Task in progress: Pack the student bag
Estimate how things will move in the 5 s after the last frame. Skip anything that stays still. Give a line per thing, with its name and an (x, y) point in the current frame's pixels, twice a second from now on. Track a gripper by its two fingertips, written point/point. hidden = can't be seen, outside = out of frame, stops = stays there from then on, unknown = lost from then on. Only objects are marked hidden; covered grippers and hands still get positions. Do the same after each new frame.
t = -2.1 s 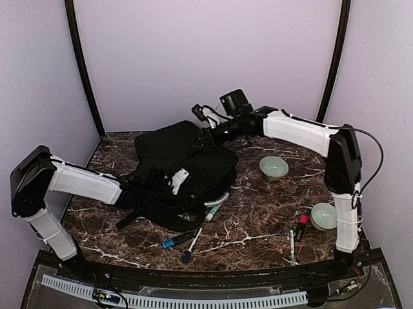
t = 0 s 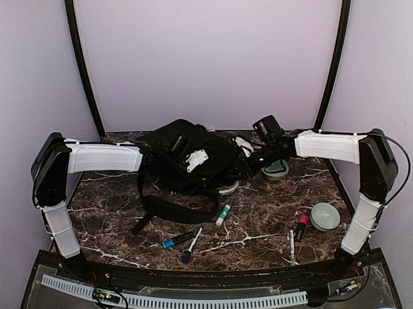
white and green glue stick: (223, 215) (228, 217) (233, 219) stops
robot's left gripper: (196, 177)/(196, 178) (200, 175)/(201, 176) (202, 175)/(202, 176) (202, 176)/(203, 176) (202, 175)/(203, 176) (203, 175)/(204, 175) (203, 174)/(204, 174) (203, 174)/(204, 175) (205, 174)/(205, 175) (206, 182)/(215, 198) (206, 168)/(215, 181)
robot's right gripper: (227, 176)/(234, 171) (217, 185)/(222, 179) (209, 182)/(215, 175) (203, 187)/(209, 180) (205, 185)/(207, 183) (212, 185)/(213, 183) (203, 184)/(207, 180) (208, 183)/(209, 182) (213, 181)/(214, 180) (228, 182)/(228, 182) (228, 182)/(228, 182)

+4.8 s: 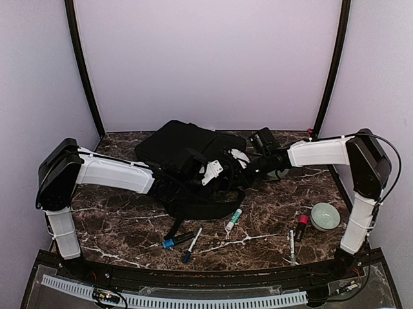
black backpack: (190, 165) (190, 165) (188, 167) (184, 168) (179, 169) (176, 169) stops
robot's left gripper: (205, 174)/(215, 190) (211, 173)/(213, 176) (194, 187)/(195, 188) (155, 180)/(162, 187) (174, 154)/(187, 167) (197, 170)/(207, 184) (207, 173)/(210, 178) (205, 175)/(206, 177) (203, 179)/(204, 181) (203, 179)/(204, 182) (194, 147)/(201, 163)
robot's right gripper: (227, 183)/(227, 182) (228, 182)/(229, 182) (238, 181)/(238, 181) (234, 179)/(234, 178) (221, 186)/(221, 186) (216, 189)/(216, 189) (216, 188)/(216, 188) (222, 182)/(222, 181) (222, 174)/(222, 173) (222, 170)/(223, 169) (233, 161)/(237, 157)

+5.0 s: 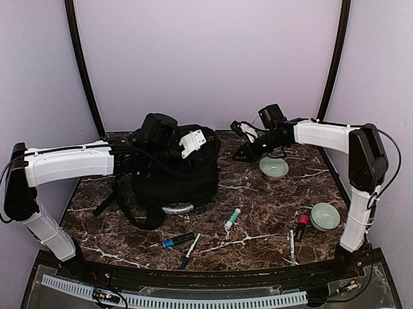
robot's left gripper: (192, 144)/(200, 161) (155, 135)/(168, 153) (162, 148)/(172, 167) (161, 152)/(167, 165) (164, 150)/(165, 152) (170, 152)/(171, 153) (174, 154)/(176, 155) stops
robot's right gripper: (233, 159)/(237, 155) (239, 174)/(242, 169) (237, 186)/(239, 180) (232, 189)/(234, 182) (200, 165)/(204, 161) (189, 163)/(196, 161) (197, 162)/(205, 157) (229, 179)/(230, 170) (236, 215)/(232, 201) (236, 224)/(231, 213) (236, 220)/(234, 216)

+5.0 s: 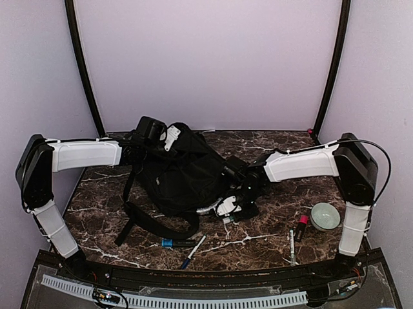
black backpack: (179, 176) (180, 176) (180, 177) (179, 176) (179, 176) (179, 176) (179, 176) (179, 176) (179, 176) (179, 175) (187, 155)
white and green glue stick: (234, 218) (210, 182) (193, 166) (183, 154) (183, 154) (187, 162) (187, 163) (186, 163) (186, 164) (187, 162) (197, 127)
robot's left gripper: (174, 153)/(175, 154) (176, 154)/(177, 155) (175, 153)/(176, 153) (172, 149)/(173, 149) (171, 148)/(172, 148) (171, 149)/(172, 149) (172, 150)/(173, 150) (172, 150)/(173, 150) (172, 150)/(173, 150) (172, 149)/(173, 149) (175, 121)/(176, 122)
robot's right gripper: (236, 220)/(234, 216) (213, 186)/(212, 181) (193, 167)/(194, 162) (185, 155)/(186, 149) (186, 157)/(188, 146) (190, 162)/(193, 150) (192, 166)/(195, 156) (194, 172)/(197, 160) (209, 194)/(208, 178) (205, 187)/(205, 186) (210, 132)/(210, 132)

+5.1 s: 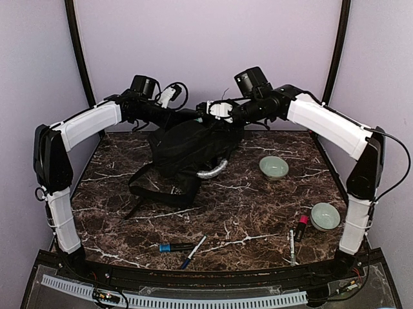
black backpack: (189, 151) (188, 163) (184, 167) stops
white pen with blue cap: (194, 252) (194, 252) (194, 252) (194, 252) (196, 250) (202, 244) (198, 191) (193, 164) (194, 147) (199, 151) (199, 151)
black highlighter with blue cap: (177, 247) (177, 247) (177, 247) (177, 247) (175, 247) (169, 246) stops
robot's left gripper: (175, 119)/(176, 120) (179, 134)/(180, 135) (177, 141)/(178, 142) stops
robot's right gripper: (212, 129)/(212, 129) (220, 159)/(220, 159) (213, 193)/(212, 183) (204, 242)/(199, 231) (203, 247)/(200, 243) (220, 244)/(218, 242) (203, 180)/(204, 179) (198, 173)/(199, 173) (195, 151)/(198, 152) (195, 156)/(203, 157) (196, 166)/(196, 166)

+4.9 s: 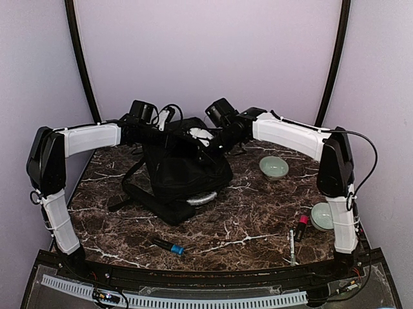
black highlighter with blue cap: (168, 246) (168, 246) (168, 246) (168, 246) (168, 246) (168, 246) (168, 245) (167, 246) (195, 232) (224, 208) (206, 161)
robot's right gripper: (197, 163)/(197, 162) (203, 168)/(203, 168) (201, 156)/(201, 156) (198, 149)/(201, 143) (188, 220)/(187, 213) (179, 256)/(178, 245) (174, 251)/(174, 239) (174, 250)/(174, 242) (214, 239)/(214, 233) (231, 213)/(232, 208) (213, 167)/(217, 164)

